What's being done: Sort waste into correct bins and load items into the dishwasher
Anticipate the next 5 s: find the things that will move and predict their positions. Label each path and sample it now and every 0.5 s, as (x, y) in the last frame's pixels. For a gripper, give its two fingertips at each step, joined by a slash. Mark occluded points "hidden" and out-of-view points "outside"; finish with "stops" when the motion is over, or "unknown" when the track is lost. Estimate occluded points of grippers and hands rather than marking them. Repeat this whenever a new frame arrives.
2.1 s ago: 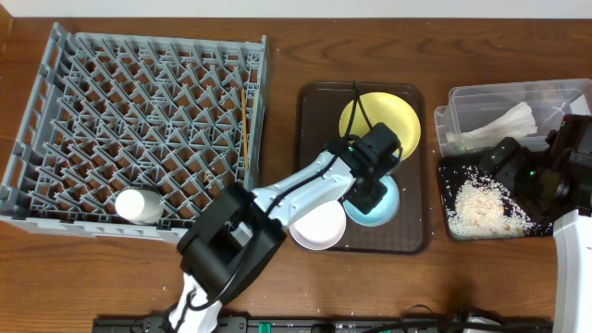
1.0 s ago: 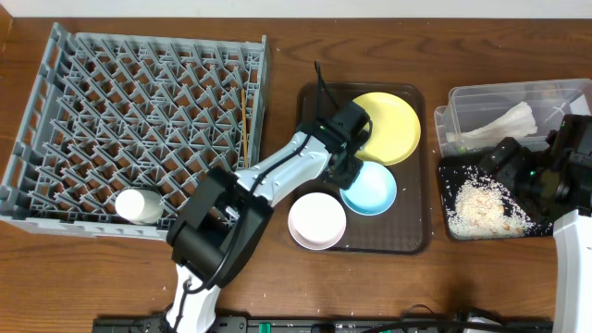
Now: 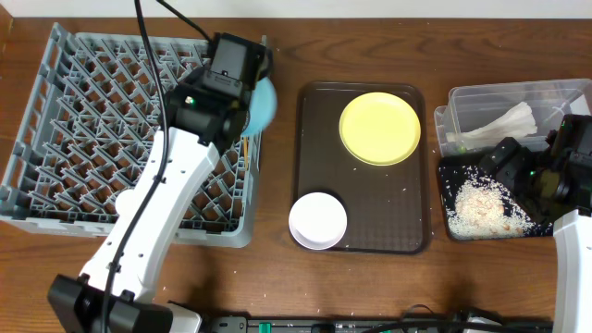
light blue bowl: (252, 105) hidden (198, 73) (213, 82) (227, 98) (230, 102) (232, 106) (234, 109) (234, 109) hidden (234, 109)
yellow plate: (379, 129) (379, 129) (379, 129) (379, 129) (379, 131) (379, 142) (379, 153) (375, 154) (332, 123) (204, 119) (181, 115)
robot's left gripper: (207, 94)/(209, 94) (167, 70)/(168, 71) (180, 72)/(181, 73) (195, 75)/(201, 77) (231, 80)/(246, 89) (309, 102)/(331, 110) (334, 132)/(354, 136) (344, 146)/(345, 146) (291, 94)/(293, 94) (170, 120)/(172, 120) (158, 117)/(159, 118)

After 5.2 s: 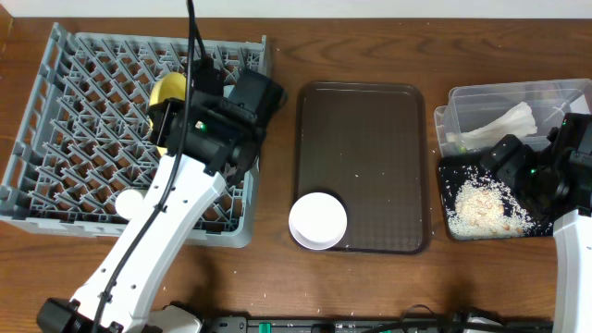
yellow plate: (172, 114) (151, 108) (142, 113) stops
pinkish white bowl: (317, 221) (317, 221) (317, 221) (317, 221) (317, 221) (317, 221) (317, 221) (321, 223) (338, 232) (341, 233) (331, 220)
robot's left gripper: (152, 110)/(153, 110) (148, 73)/(150, 73) (157, 76)/(167, 80) (185, 114)/(214, 115) (125, 130)/(154, 118) (190, 147)/(215, 142) (267, 188)/(289, 196) (287, 210)/(303, 219) (317, 225)/(318, 225) (314, 222)/(326, 229) (310, 220)/(311, 221)
robot's right gripper: (487, 155)/(523, 190) (487, 154)/(523, 190) (487, 155)/(523, 190) (474, 150)/(508, 183) (397, 163)/(434, 175) (354, 183)/(389, 183) (465, 126)/(500, 153) (465, 132)/(500, 161) stops

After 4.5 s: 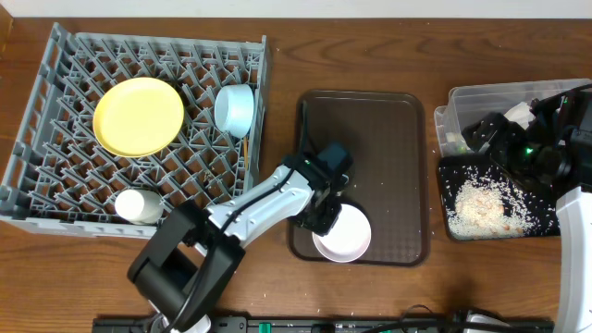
pinkish white bowl: (341, 233) (330, 219) (281, 190) (227, 158) (203, 146) (214, 156) (225, 165) stops
robot's left gripper: (315, 222)/(326, 229) (307, 216)/(309, 217) (194, 128)/(196, 129) (174, 135)/(175, 136) (185, 137)/(186, 137) (219, 154)/(235, 162) (205, 144)/(237, 144) (90, 155)/(112, 131) (92, 162)/(106, 138) (107, 159)/(118, 140) (115, 151)/(123, 138)
robot's right gripper: (465, 131)/(500, 160) (465, 131)/(500, 161) (465, 131)/(500, 161) (466, 130)/(500, 159) (466, 130)/(500, 159) (466, 128)/(501, 157) (467, 127)/(502, 156) (448, 127)/(484, 151) stops

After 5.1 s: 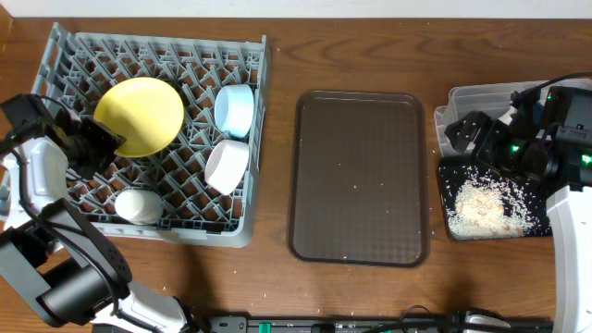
yellow plate: (139, 117) (148, 116) (171, 109) (171, 106) (161, 111) (176, 120) (177, 123) stops
robot's left gripper: (116, 150)/(123, 139) (118, 143)/(119, 142) (135, 118)/(137, 118) (105, 116)/(107, 115) (118, 104)/(120, 105) (171, 92)/(179, 96) (188, 95)/(209, 103) (188, 124)/(236, 133) (178, 137)/(230, 145) stops
robot's right gripper: (448, 129)/(485, 152) (448, 129)/(485, 151) (449, 128)/(486, 150) (449, 127)/(487, 149) (449, 127)/(487, 149) (449, 127)/(487, 149) (449, 127)/(487, 150) (426, 137)/(467, 146) (419, 140)/(464, 140) (440, 136)/(495, 130) (434, 185)/(490, 173)

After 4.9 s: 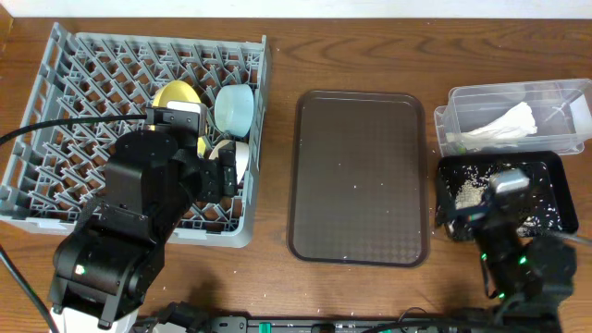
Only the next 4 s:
robot's left gripper: (181, 136)/(234, 144) (181, 136)/(234, 145) (181, 136)/(234, 145) (181, 137)/(234, 145) (138, 140)/(191, 134) (148, 184)/(194, 178) (160, 192)/(202, 186) stops
robot's right gripper: (437, 176)/(494, 164) (429, 189)/(483, 179) (424, 194)/(475, 184) stops

